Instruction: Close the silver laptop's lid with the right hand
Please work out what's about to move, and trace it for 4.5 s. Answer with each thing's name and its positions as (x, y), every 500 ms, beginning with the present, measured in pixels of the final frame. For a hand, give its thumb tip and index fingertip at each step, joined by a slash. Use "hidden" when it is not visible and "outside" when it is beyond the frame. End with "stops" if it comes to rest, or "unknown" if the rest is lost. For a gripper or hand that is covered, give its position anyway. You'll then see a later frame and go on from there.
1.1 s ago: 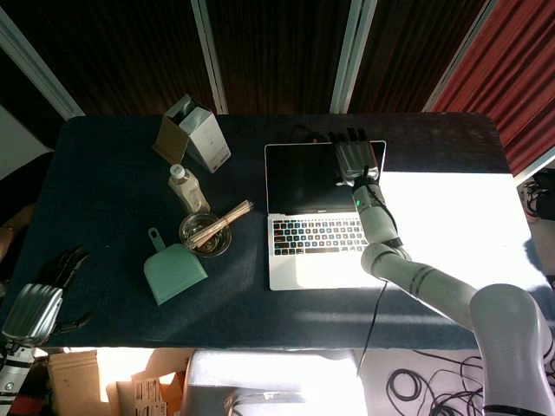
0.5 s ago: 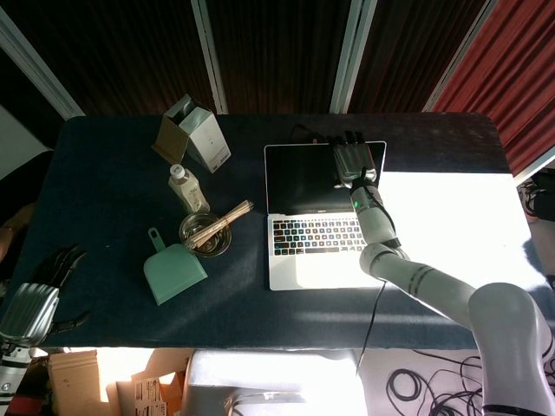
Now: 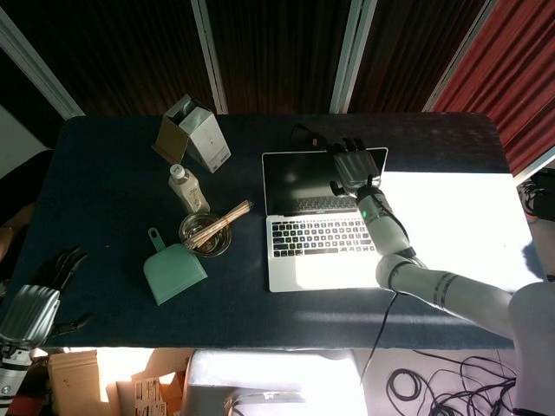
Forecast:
silver laptop: (326, 220) (329, 229) (332, 240) (332, 250) stops
left robot hand: (90, 315)/(88, 255) (95, 319)/(94, 258) stops
right robot hand: (332, 182)/(329, 146) (343, 202)/(334, 164) (353, 224)/(338, 186) (354, 248)/(335, 210) (361, 275)/(339, 237) (365, 292)/(344, 255) (366, 302)/(345, 266) (367, 304)/(347, 268) (378, 298)/(359, 260) (441, 305)/(437, 261)

